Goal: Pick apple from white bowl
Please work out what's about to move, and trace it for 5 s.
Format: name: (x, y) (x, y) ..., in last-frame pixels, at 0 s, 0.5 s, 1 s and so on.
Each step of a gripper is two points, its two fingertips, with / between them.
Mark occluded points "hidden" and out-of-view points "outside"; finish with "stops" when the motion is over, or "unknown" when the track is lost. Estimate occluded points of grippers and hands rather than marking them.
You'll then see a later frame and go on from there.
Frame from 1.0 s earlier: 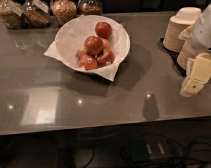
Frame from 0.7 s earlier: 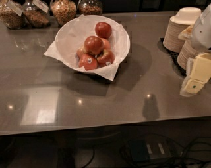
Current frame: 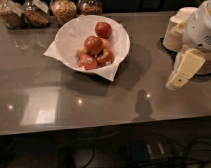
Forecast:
robot gripper: (169, 87)/(171, 32) (143, 72)/(155, 21) (121, 62)/(135, 11) (105, 55)/(120, 6) (104, 54)/(119, 4) (97, 46)/(106, 16) (94, 41)/(100, 25) (92, 45)/(97, 29) (91, 49)/(97, 31) (90, 52)/(95, 34) (88, 53)/(93, 35)

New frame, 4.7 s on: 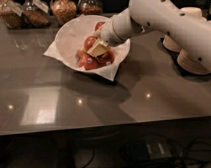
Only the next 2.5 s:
red apple: (94, 45) (94, 45) (93, 45) (92, 44) (91, 39) (92, 34)
robot gripper: (88, 53)/(94, 35) (88, 53)/(93, 35) (87, 52)/(92, 35) (86, 52)/(91, 34) (86, 48)/(90, 29) (87, 44)/(90, 24)

